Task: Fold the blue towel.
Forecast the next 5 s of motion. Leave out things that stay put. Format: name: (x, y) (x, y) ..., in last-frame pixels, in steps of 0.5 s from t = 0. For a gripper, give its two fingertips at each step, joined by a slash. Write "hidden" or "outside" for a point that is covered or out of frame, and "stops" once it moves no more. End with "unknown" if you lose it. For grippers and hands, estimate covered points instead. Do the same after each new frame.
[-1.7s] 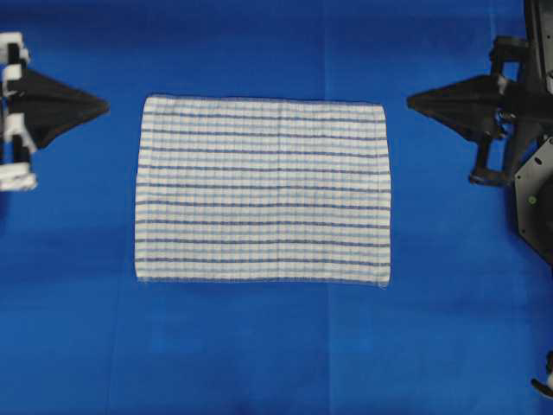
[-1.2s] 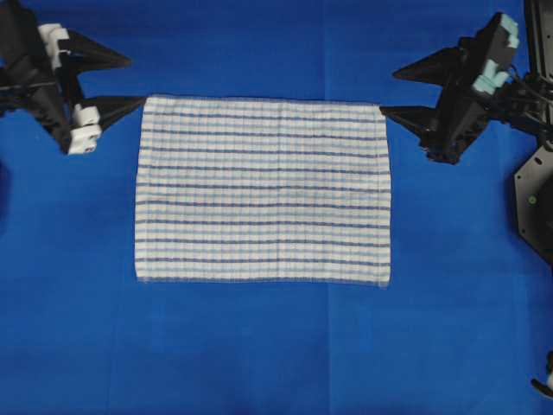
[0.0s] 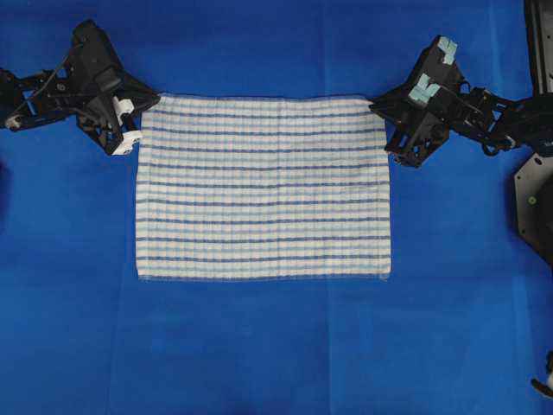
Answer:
blue-striped white towel: (264, 188) (264, 185) (264, 185) (265, 191) (266, 217) (264, 230) stops
robot's left gripper: (155, 97)/(157, 102) (157, 90)/(159, 95) (158, 87)/(161, 92) (162, 119)/(164, 125) (134, 179)/(134, 185) (127, 217)/(126, 224) (133, 230)/(132, 236) (134, 221)/(129, 249) (132, 204)/(123, 254) (134, 159)/(133, 208) (146, 157)/(148, 202)
robot's right gripper: (374, 110)/(377, 106) (376, 105)/(378, 102) (380, 98)/(382, 95) (384, 116)/(386, 112) (398, 170)/(399, 165) (397, 219)/(397, 214) (393, 237)/(393, 233) (392, 258)/(394, 232) (390, 268)/(392, 220) (378, 207)/(389, 161) (377, 198)/(392, 156)

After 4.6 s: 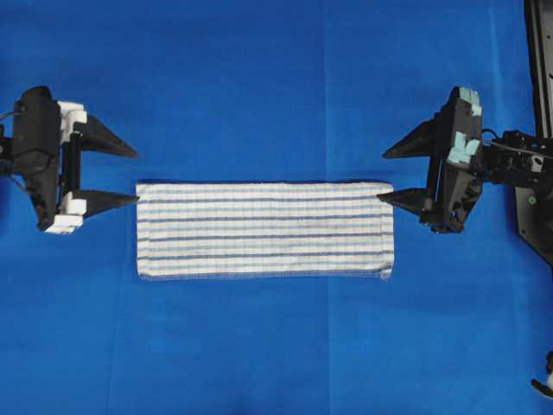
blue-striped white towel: (265, 231) (265, 231) (266, 230) (266, 223) (265, 213) (269, 190) (267, 165) (285, 156) (312, 154) (323, 154) (303, 152)
robot's left gripper: (137, 151)/(137, 200) (146, 159)/(148, 203) (145, 182)/(145, 186) (147, 179)/(148, 183) (131, 184)/(131, 188) (149, 219)/(149, 223) (221, 251)/(221, 256) (283, 286)/(282, 291) (317, 298)/(316, 303) (335, 290)/(335, 295) (302, 275)/(302, 280)
robot's right gripper: (378, 199)/(390, 154) (378, 198)/(393, 158) (384, 190)/(385, 187) (383, 185)/(384, 181) (394, 187)/(395, 183) (372, 136)/(373, 132) (329, 65)/(331, 62) (301, 30)/(302, 26) (322, 24)/(324, 20) (339, 26)/(341, 22) (294, 19)/(296, 15)

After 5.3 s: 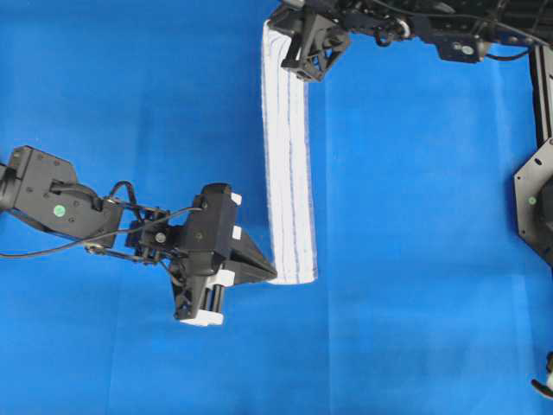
blue-striped white towel: (289, 156) (273, 160) (264, 162) (264, 162) (264, 162) (264, 162) (264, 162) (264, 160) (265, 156) (266, 155) (267, 167)
robot's left gripper: (276, 274)/(275, 278) (268, 262)/(264, 289) (233, 203)/(228, 256) (185, 107)/(192, 155) (163, 105)/(171, 153) (202, 50)/(217, 94) (214, 23)/(235, 59) (222, 22)/(241, 52) (236, 39)/(239, 44) (238, 35)/(241, 40) (238, 59)/(241, 66)
robot's right gripper: (270, 22)/(272, 19) (260, 36)/(271, 15) (276, 43)/outside (332, 83)/(353, 38) (338, 118)/(356, 71) (328, 74)/(353, 34) (299, 58)/(325, 24) (295, 60)/(320, 32) (303, 53)/(306, 49) (303, 45)/(306, 41) (310, 64)/(313, 60)

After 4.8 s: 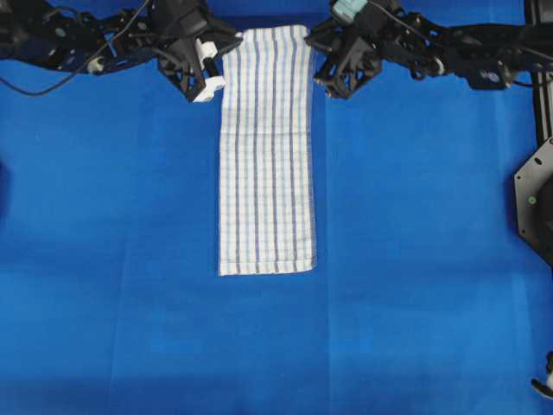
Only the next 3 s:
blue-striped white towel: (267, 152) (267, 189) (266, 207) (265, 214) stops
robot's left gripper: (240, 37)/(243, 43) (238, 117)/(239, 124) (235, 215)/(235, 222) (233, 245)/(232, 252) (235, 230)/(232, 261) (215, 190)/(211, 243) (142, 143)/(137, 201)
robot's right gripper: (308, 43)/(311, 39) (318, 117)/(320, 113) (315, 198)/(316, 193) (311, 224)/(313, 219) (307, 242)/(316, 203) (318, 226)/(324, 174) (389, 187)/(391, 130)

